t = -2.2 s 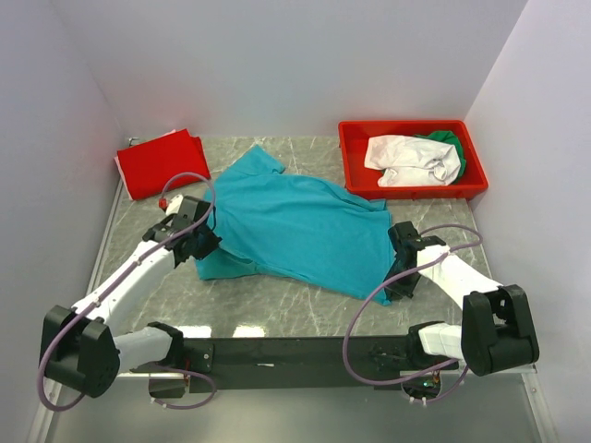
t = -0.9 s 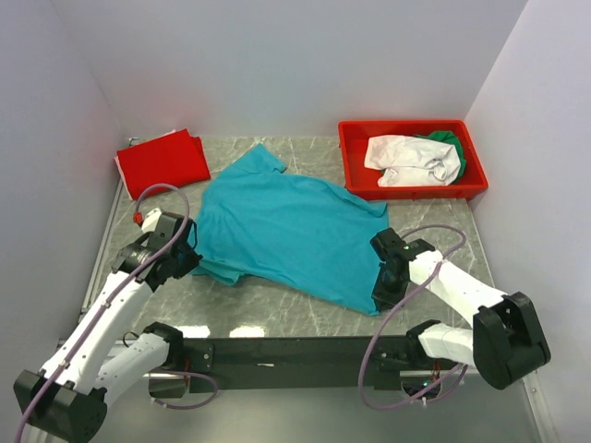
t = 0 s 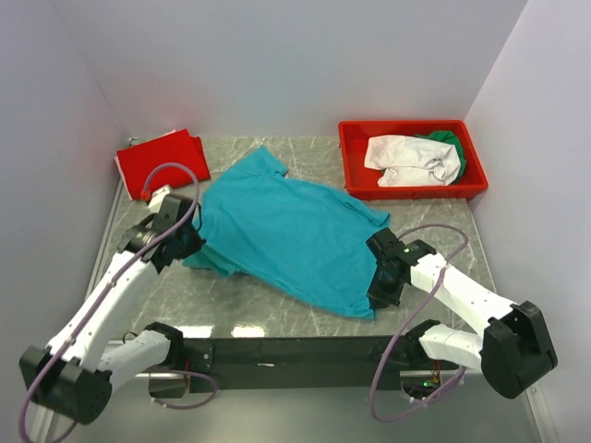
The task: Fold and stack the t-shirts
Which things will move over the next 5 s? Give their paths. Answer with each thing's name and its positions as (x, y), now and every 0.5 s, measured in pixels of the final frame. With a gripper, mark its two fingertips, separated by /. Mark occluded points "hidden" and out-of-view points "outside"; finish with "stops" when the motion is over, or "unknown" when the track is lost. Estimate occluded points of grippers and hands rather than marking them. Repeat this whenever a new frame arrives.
teal t-shirt: (287, 234) (286, 229) (285, 223) (285, 221) stops
robot's left gripper: (196, 244)/(196, 244) (214, 207)/(214, 207) (221, 190)/(221, 190) (221, 187)/(221, 187) (222, 184)/(222, 184) (209, 185)/(233, 179) (202, 206)/(228, 198) (178, 237)/(199, 226) (182, 237)/(194, 229) (184, 238)/(191, 233) (182, 233)/(182, 233)
robot's right gripper: (372, 307)/(372, 307) (379, 285)/(379, 285) (377, 267)/(377, 267) (377, 263)/(377, 263) (377, 254)/(377, 254) (376, 245)/(384, 249) (377, 233)/(388, 240) (372, 266)/(383, 272) (372, 272)/(382, 279) (373, 277)/(381, 284) (376, 277)/(376, 277)

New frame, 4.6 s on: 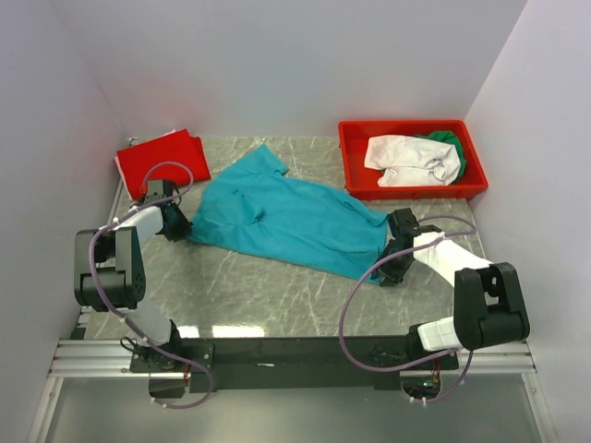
teal t-shirt: (285, 219) (283, 219) (282, 229) (279, 233) (279, 234) (278, 234) (277, 234) (276, 235) (275, 237) (274, 249) (276, 261)
robot's left gripper: (186, 236)/(189, 234) (180, 233)/(180, 233) (176, 236)/(176, 236) (153, 241)/(176, 227) (197, 216)/(220, 205) (205, 236)/(228, 226) (202, 235)/(225, 225) (202, 211)/(225, 200) (208, 226)/(230, 215) (203, 245)/(225, 234) (198, 237)/(223, 226)
robot's right gripper: (373, 278)/(380, 283) (376, 277)/(376, 277) (378, 289)/(378, 289) (372, 286)/(386, 292) (359, 262)/(370, 268) (361, 267)/(371, 273) (368, 266)/(378, 272) (366, 242)/(376, 248) (355, 261)/(365, 267) (357, 276)/(367, 283) (364, 276)/(376, 283)

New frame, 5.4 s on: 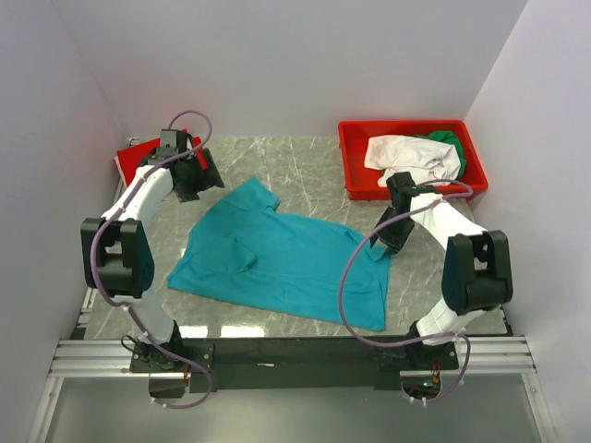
robot's left gripper: (200, 197)/(223, 186) (201, 193)/(224, 181) (206, 202)/(229, 191) (212, 230)/(235, 220) (209, 240)/(232, 230) (206, 248)/(230, 238) (213, 203)/(236, 193) (215, 197)/(237, 188) (216, 191)/(239, 182) (220, 188)/(242, 180) (229, 190)/(249, 184)
robot's right gripper: (372, 248)/(383, 254) (371, 254)/(380, 260) (373, 249)/(382, 255) (361, 266)/(370, 271) (362, 269)/(370, 274) (364, 267)/(373, 273) (369, 254)/(378, 260) (371, 258)/(377, 262) (375, 257)/(377, 259) (379, 258)/(379, 258) (381, 254)/(381, 254)

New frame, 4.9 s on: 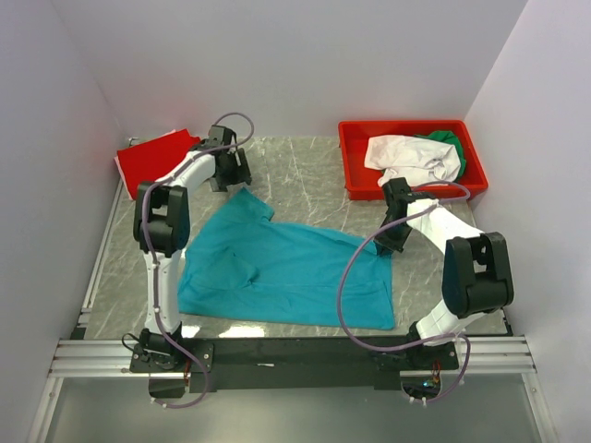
teal t-shirt: (281, 269) (281, 269) (282, 269) (283, 267) (288, 254) (289, 248) (289, 254) (289, 258) (290, 262) stops
robot's left gripper: (228, 190)/(249, 184) (232, 190)/(249, 186) (241, 189)/(248, 188) (245, 189)/(245, 189) (252, 165)/(252, 165) (243, 166)/(243, 166) (231, 178)/(231, 178) (223, 206)/(223, 206) (216, 221)/(216, 221) (212, 238)/(212, 238) (200, 252)/(225, 246)
robot's right gripper: (381, 254)/(381, 254) (379, 254)/(379, 254) (379, 254)/(379, 254) (380, 254)/(380, 254) (387, 232)/(387, 232) (395, 226)/(395, 226) (395, 243)/(395, 243) (393, 253)/(393, 253) (393, 263)/(393, 263) (394, 271)/(394, 271) (390, 272)/(399, 276)

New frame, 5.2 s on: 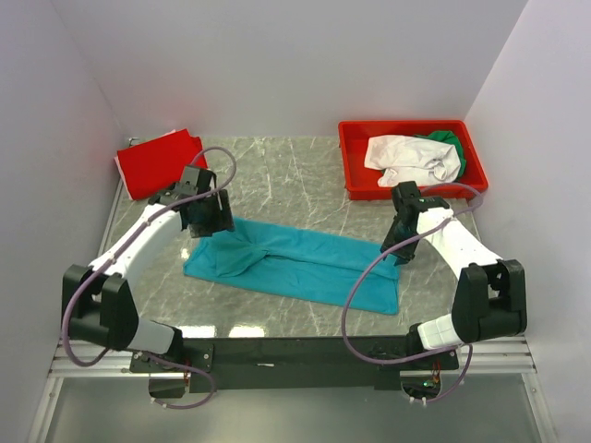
robot's left gripper: (213, 234)/(234, 229) (245, 240)/(264, 238) (253, 249)/(272, 248) (261, 261)/(280, 261) (245, 245)/(266, 243) (226, 230)/(245, 223) (216, 226)/(235, 219) (208, 225)/(227, 218) (211, 223)/(225, 218) (214, 224)/(224, 220) (219, 218)/(219, 218)
robot's right gripper: (386, 259)/(395, 264) (373, 261)/(382, 265) (372, 260)/(381, 264) (372, 260)/(381, 264) (365, 259)/(374, 262) (292, 238)/(300, 240) (263, 259)/(270, 260) (262, 261)/(270, 262) (263, 266)/(271, 266) (261, 266)/(268, 267) (271, 274)/(271, 274)

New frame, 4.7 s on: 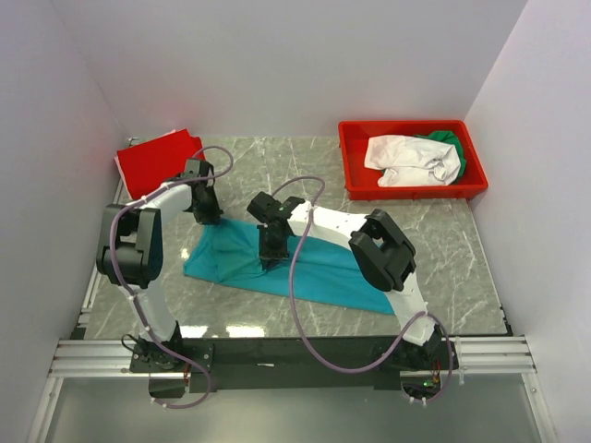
teal t-shirt: (291, 265) (292, 266) (293, 267) (293, 267) (294, 268) (294, 266) (298, 262) (301, 258) stops
robot's left gripper: (219, 223)/(220, 223) (217, 216)/(217, 216) (213, 216)/(218, 214) (201, 205)/(221, 198) (220, 217)/(240, 209) (231, 238)/(250, 230) (243, 221)/(262, 214) (255, 198)/(273, 193) (247, 201)/(267, 196) (246, 220)/(266, 215) (253, 204)/(273, 199)
robot's right gripper: (264, 269)/(264, 269) (274, 278)/(274, 278) (270, 279)/(275, 279) (300, 256)/(310, 257) (338, 258)/(348, 260) (352, 269)/(361, 272) (348, 271)/(357, 274) (336, 284)/(345, 288) (339, 263)/(349, 266) (342, 280)/(351, 283) (328, 291)/(337, 293)

